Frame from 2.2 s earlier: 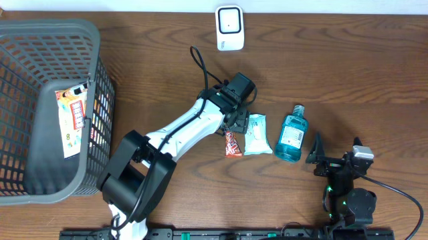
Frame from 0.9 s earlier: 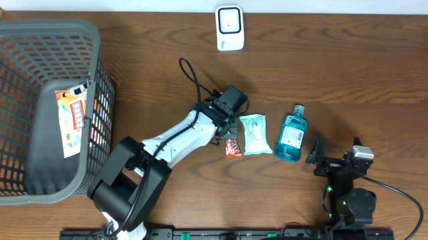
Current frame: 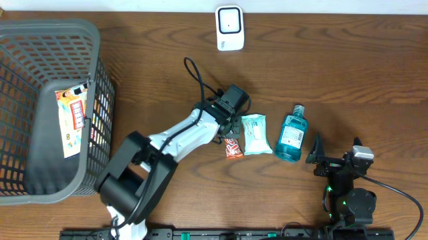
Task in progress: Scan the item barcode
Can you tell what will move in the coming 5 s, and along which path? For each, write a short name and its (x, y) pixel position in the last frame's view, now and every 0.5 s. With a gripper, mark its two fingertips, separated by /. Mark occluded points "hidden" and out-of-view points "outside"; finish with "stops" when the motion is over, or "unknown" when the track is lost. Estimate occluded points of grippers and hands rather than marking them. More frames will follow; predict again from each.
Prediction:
pale yellow snack bag: (78, 120) (78, 120) (78, 120) (78, 120) (78, 120) (78, 120) (78, 118) (75, 114) (51, 93) (109, 79) (169, 93)
robot's left gripper: (226, 129)/(227, 129) (226, 133)/(227, 133) (152, 73)/(192, 71) (33, 112)/(52, 77) (47, 118)/(72, 94) (64, 119)/(94, 107) (64, 122)/(94, 113) (71, 116)/(74, 115) (32, 85)/(35, 82) (102, 58)/(105, 57) (189, 107)/(191, 107)

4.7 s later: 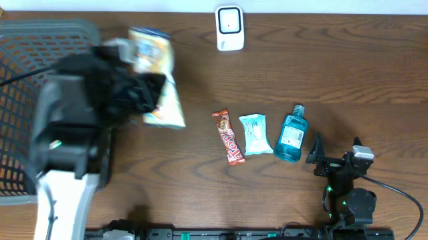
red candy bar: (229, 137) (229, 137) (229, 137) (229, 137) (235, 139) (239, 141) (239, 141) (241, 141) (244, 141) stops
pale yellow snack bag: (156, 79) (178, 103) (199, 127) (199, 127) (211, 126) (218, 127) (208, 136) (209, 137) (216, 136) (216, 139) (209, 144)
robot's left gripper: (162, 79)/(165, 79) (200, 114)/(203, 114) (181, 124)/(208, 122) (193, 104)/(194, 104) (202, 118)/(203, 118) (211, 122)/(212, 122) (171, 119)/(199, 110) (192, 120)/(193, 120) (215, 131)/(216, 131) (214, 135)/(219, 133) (145, 66)/(179, 58)

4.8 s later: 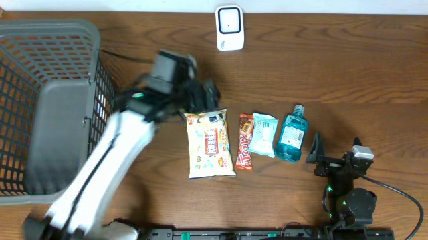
small orange and white pack: hidden hidden hidden hidden hidden hidden hidden hidden hidden (76, 99) (107, 92)
robot's left gripper: (186, 97)/(217, 91) (56, 77)/(84, 52) (32, 100)/(61, 78) (59, 107)/(87, 97) (75, 97)/(103, 95) (74, 93)/(103, 93) (77, 97)/(106, 97) (79, 98)/(108, 99) (82, 102)/(110, 102) (92, 102)/(98, 102) (27, 64)/(31, 62)

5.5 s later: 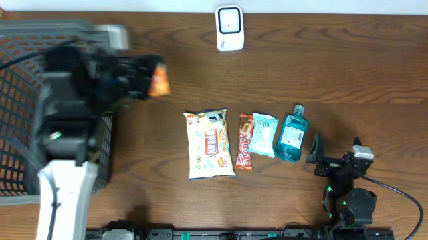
small orange and white pack: (157, 80) (223, 109) (236, 119) stops
robot's left gripper: (159, 59)/(162, 59) (239, 99)/(241, 100) (234, 108)/(238, 109) (216, 97)/(243, 108) (160, 32)/(209, 45) (104, 28)/(161, 44) (55, 71)/(127, 85) outside/(77, 146) (13, 219)/(93, 220) (7, 223)/(90, 225) outside/(86, 230)

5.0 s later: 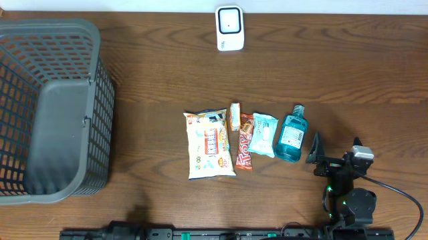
robot's left gripper: outside/(86, 230) (7, 220)/(92, 219) outside outside (63, 142)/(119, 151) (108, 123)/(148, 130) (121, 127)/(156, 133) (128, 137)/(160, 140) stops
robot's right gripper: (318, 133)/(353, 139) (317, 133)/(352, 138) (294, 140)/(315, 138) (272, 162)/(284, 152) (269, 166)/(282, 153) (272, 156)/(290, 148) (247, 125)/(271, 121) (232, 108)/(250, 107) (231, 111)/(246, 111) (230, 121)/(241, 121) (234, 124)/(235, 124)

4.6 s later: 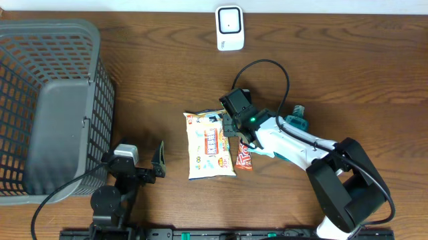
small orange and white pack: hidden hidden (238, 136) (237, 161) (233, 158) (232, 155) (231, 155) (232, 155) (234, 156) (239, 155) (247, 147)
robot's right gripper: (232, 122)/(236, 122) (238, 121)/(239, 121) (236, 146)/(236, 146) (238, 167)/(238, 168) (235, 162)/(235, 162) (235, 160)/(235, 161) (235, 160)/(235, 161) (235, 160)/(235, 161) (237, 161)/(237, 161) (240, 161)/(240, 161) (249, 152)/(249, 152)

